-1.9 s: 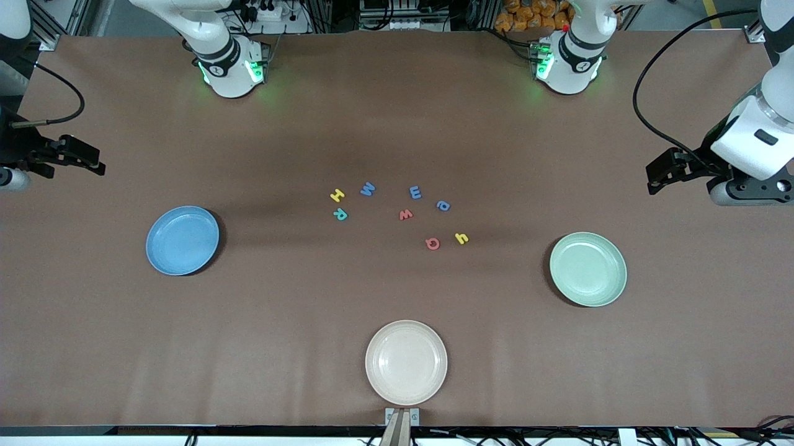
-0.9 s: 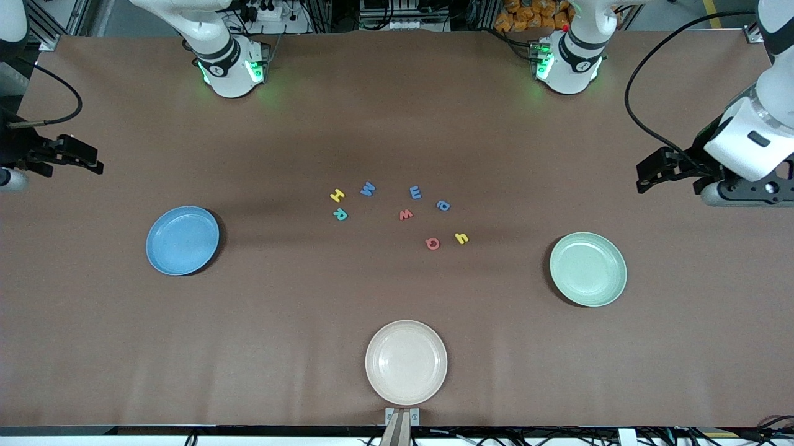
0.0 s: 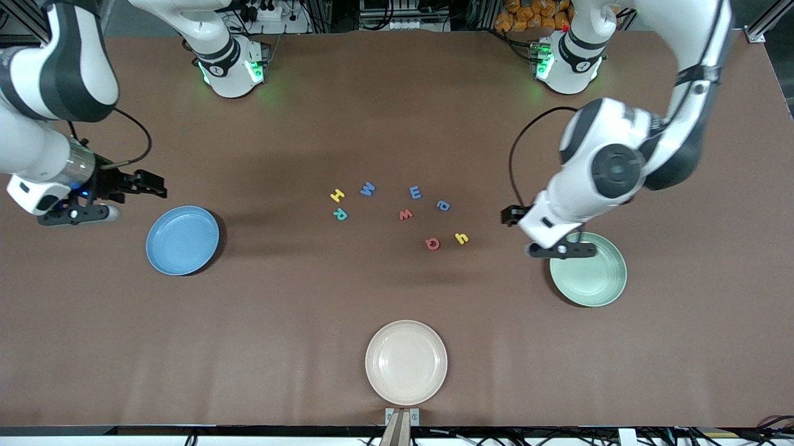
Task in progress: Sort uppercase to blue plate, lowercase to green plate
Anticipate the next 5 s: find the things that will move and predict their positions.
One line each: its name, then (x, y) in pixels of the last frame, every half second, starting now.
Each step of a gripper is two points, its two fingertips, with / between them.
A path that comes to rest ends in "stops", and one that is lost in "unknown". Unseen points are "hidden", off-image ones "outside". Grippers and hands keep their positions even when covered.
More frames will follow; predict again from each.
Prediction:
yellow letter h: (462, 238) (462, 238) hidden hidden hidden hidden hidden hidden hidden hidden (589, 279)
robot's left gripper: (511, 224)/(550, 223) (469, 230)/(502, 226) (454, 232)/(486, 226) (451, 243)/(479, 233) (452, 246)/(475, 236) (457, 245)/(465, 242) (494, 264)/(503, 261) (584, 280)/(594, 280) (573, 280)/(604, 282) (507, 263)/(542, 261) (448, 230)/(479, 217)
robot's right gripper: (126, 199)/(165, 194) (184, 217)/(221, 210) (240, 209)/(273, 197) (282, 208)/(312, 193) (326, 199)/(353, 184) (329, 201)/(354, 183) (328, 204)/(351, 184) (327, 206)/(349, 187) (326, 205)/(345, 187) (331, 203)/(342, 193) (332, 201)/(340, 194)

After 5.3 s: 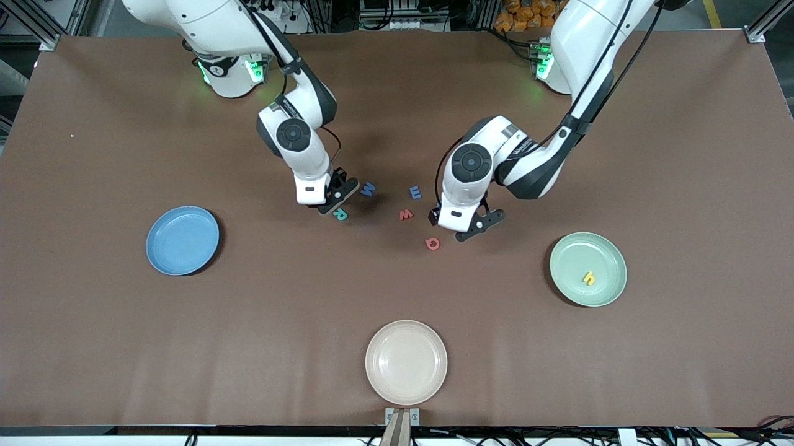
robot's left gripper: (441, 221)/(469, 205) (431, 217)/(456, 199) (430, 211)/(452, 194) (431, 210)/(451, 195) (435, 211)/(451, 199) (440, 210)/(447, 205) (477, 236)/(485, 231) (563, 265)/(572, 262) (590, 275)/(601, 273) (578, 279)/(605, 277) (518, 257)/(546, 254)
robot's right gripper: (327, 204)/(335, 197) (286, 219)/(294, 211) (216, 237)/(225, 229) (186, 237)/(195, 230) (194, 235)/(208, 224) (209, 225)/(227, 217) (236, 218)/(256, 215) (290, 212)/(310, 213) (320, 205)/(340, 207) (318, 204)/(342, 207) (326, 213)/(350, 216)

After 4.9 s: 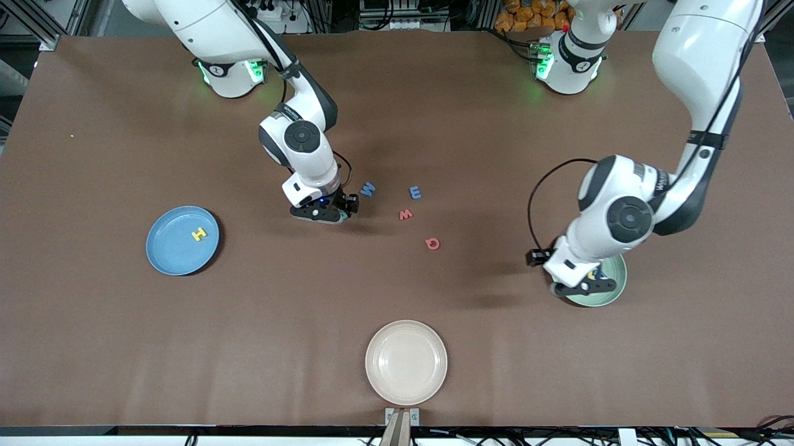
teal letter R: (340, 214) hidden hidden hidden hidden hidden hidden hidden hidden (166, 238) hidden
robot's left gripper: (534, 264)/(562, 261) (472, 237)/(498, 231) (431, 212)/(454, 205) (410, 197)/(430, 190) (408, 195)/(427, 189) (406, 194)/(424, 189) (410, 193)/(425, 189) (413, 193)/(422, 191) (421, 206)/(430, 203) (483, 242)/(493, 239) (569, 267)/(579, 267)
robot's right gripper: (325, 211)/(348, 215) (328, 215)/(352, 218) (331, 217)/(350, 219) (333, 219)/(347, 220) (326, 223)/(340, 224) (281, 238)/(296, 237) (216, 253)/(232, 249) (159, 249)/(173, 241) (154, 246)/(168, 237) (149, 248)/(171, 236) (166, 244)/(189, 234)

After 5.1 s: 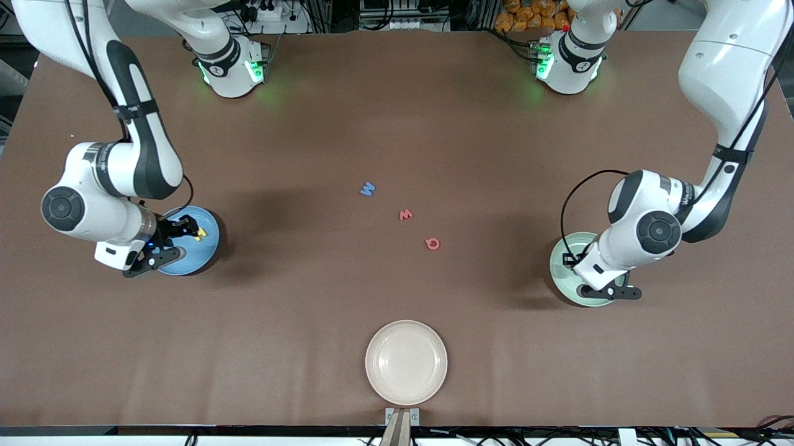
robot's left gripper: (572, 268)/(582, 268) (565, 275)/(589, 279) (504, 262)/(537, 279) (455, 236)/(479, 261) (454, 237)/(476, 264) (459, 243)/(483, 270) (470, 250)/(495, 276) (475, 253)/(500, 279) (484, 257)/(510, 283) stops
robot's right gripper: (171, 243)/(194, 233) (211, 234)/(236, 227) (271, 209)/(297, 203) (325, 196)/(349, 183) (343, 188)/(367, 171) (355, 189)/(376, 171) (354, 196)/(372, 176) (354, 197)/(372, 178) (357, 198)/(374, 180) (359, 198)/(375, 181) (363, 198)/(374, 187)

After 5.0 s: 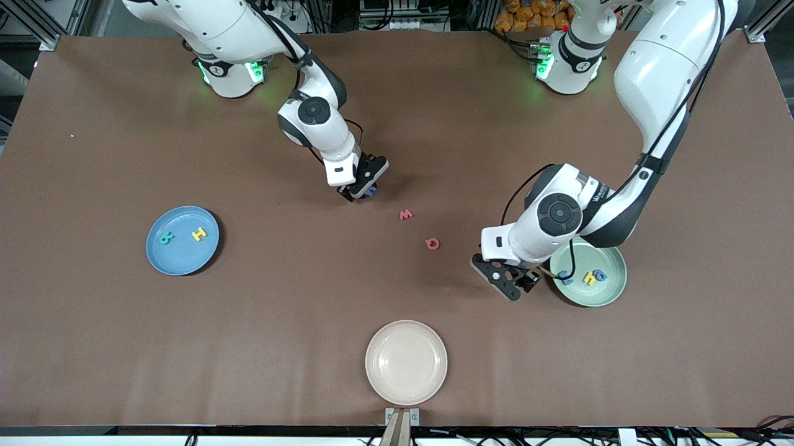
blue letter W: (370, 190) (369, 190) (361, 200) (343, 214) hidden hidden (180, 227) (189, 222) stops
robot's left gripper: (487, 259)/(514, 284) (487, 259)/(514, 284) (487, 259)/(514, 284) (477, 253)/(502, 279) (446, 235)/(469, 262) (413, 216)/(430, 243) (404, 208)/(419, 236) (399, 202)/(413, 229) stops
robot's right gripper: (363, 198)/(374, 187) (364, 197)/(374, 187) (356, 209)/(366, 199) (334, 223)/(344, 213) (273, 247)/(282, 235) (208, 255)/(217, 242) (171, 234)/(178, 222) (181, 227)/(190, 211) (172, 224)/(184, 210) (187, 222)/(204, 211) (205, 219)/(231, 211)

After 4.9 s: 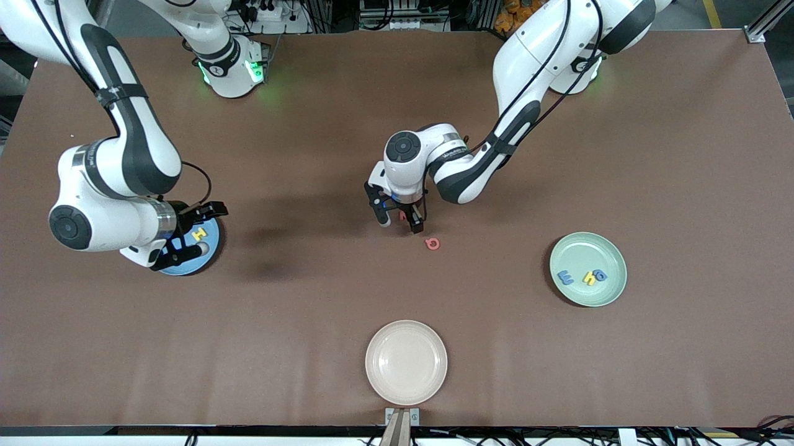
red letter w: (406, 214) (406, 214) (407, 219) (450, 234) (485, 247) hidden hidden (577, 271) stops
robot's left gripper: (403, 204)/(414, 229) (403, 206)/(413, 227) (406, 217)/(410, 224) (434, 234)/(439, 242) (503, 249)/(511, 255) (571, 264)/(581, 269) (586, 268)/(613, 277) (595, 273)/(637, 285) (628, 238)/(678, 248) (668, 202)/(722, 208) (672, 182)/(731, 186)
robot's right gripper: (202, 219)/(224, 211) (223, 215)/(258, 211) (227, 219)/(263, 215) (239, 214)/(275, 208) (278, 204)/(315, 204) (335, 193)/(368, 203) (360, 206)/(389, 222) (373, 218)/(400, 236) (386, 228)/(410, 249) (398, 232)/(420, 254) (405, 231)/(424, 255)

